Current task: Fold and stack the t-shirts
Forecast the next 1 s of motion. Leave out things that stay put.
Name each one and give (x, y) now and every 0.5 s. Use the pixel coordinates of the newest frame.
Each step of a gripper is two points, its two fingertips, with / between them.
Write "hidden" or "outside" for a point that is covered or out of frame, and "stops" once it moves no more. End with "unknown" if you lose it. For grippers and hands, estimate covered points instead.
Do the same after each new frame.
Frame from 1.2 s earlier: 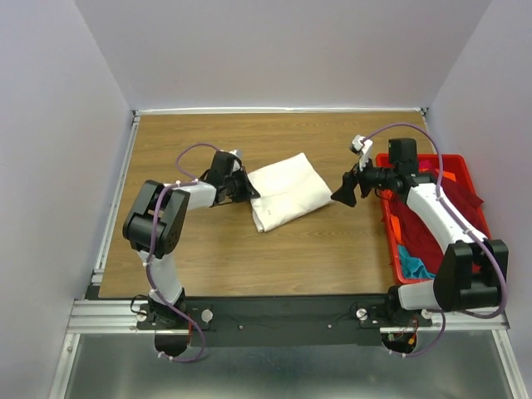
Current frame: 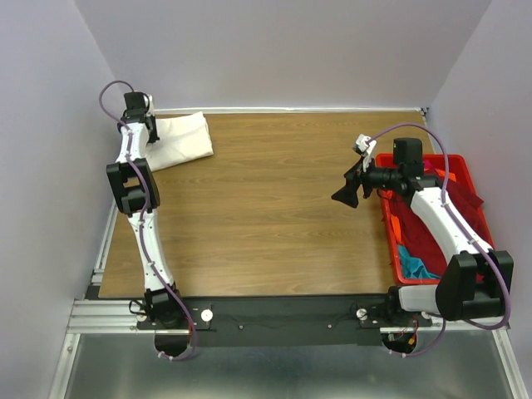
robot's left gripper: (149, 142)/(149, 142) (129, 121)/(146, 119) (119, 111)/(149, 105)
robot's right gripper: (332, 195)/(344, 176) (333, 196)/(344, 177) (350, 185)/(369, 166)

